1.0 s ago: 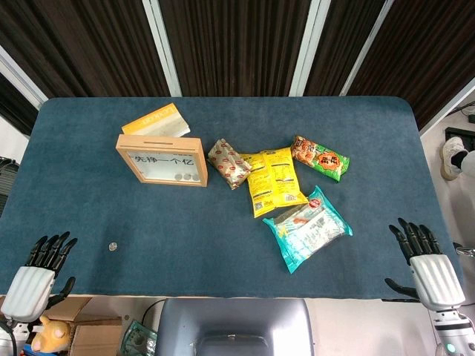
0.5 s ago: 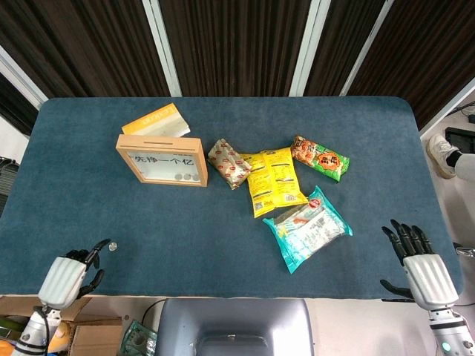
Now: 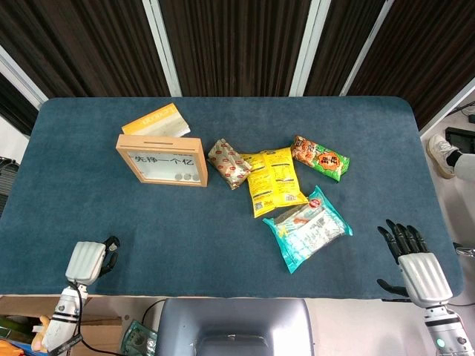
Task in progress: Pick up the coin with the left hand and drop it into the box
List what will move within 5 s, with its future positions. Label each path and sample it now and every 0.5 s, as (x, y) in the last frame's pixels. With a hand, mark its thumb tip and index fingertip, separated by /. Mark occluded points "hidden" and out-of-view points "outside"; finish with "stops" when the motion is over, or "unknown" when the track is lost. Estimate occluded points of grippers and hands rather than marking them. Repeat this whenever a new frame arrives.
silver coin: (113, 246) (113, 246) (113, 246) (113, 246) (113, 246) (112, 246) (112, 247) (109, 245) (102, 236) (99, 196) (121, 143)
left robot hand: (116, 254)/(118, 244) (114, 252)/(115, 243) (114, 252)/(116, 243) (113, 251)/(114, 243) (111, 251)/(114, 243) (111, 250)/(114, 243) (110, 249)/(112, 244) (108, 247)/(110, 243) (100, 239)/(102, 233) (98, 199)/(99, 193) (119, 146)/(119, 140)
right robot hand: (378, 280)/(379, 228) (379, 280)/(380, 227) (379, 280)/(381, 227) (379, 280)/(381, 227) (380, 280)/(381, 227) (380, 280)/(381, 227) (380, 280)/(381, 227) (379, 280)/(380, 227) (379, 280)/(380, 227) (380, 279)/(381, 226) (385, 274)/(388, 221)

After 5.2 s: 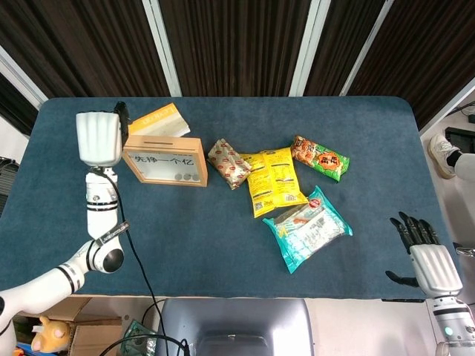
silver coin: (129, 122) (153, 129) (158, 137) (163, 138) (163, 141) (162, 142) (162, 142) (161, 175) stops
left robot hand: (127, 125)/(128, 119) (151, 133)/(151, 125) (156, 140)/(157, 133) (161, 141)/(163, 133) (160, 144)/(162, 136) (160, 145)/(161, 138) (159, 145)/(160, 138) (158, 145)/(159, 136) (162, 144)/(164, 121) (129, 197)/(132, 162) (82, 268)/(86, 228)

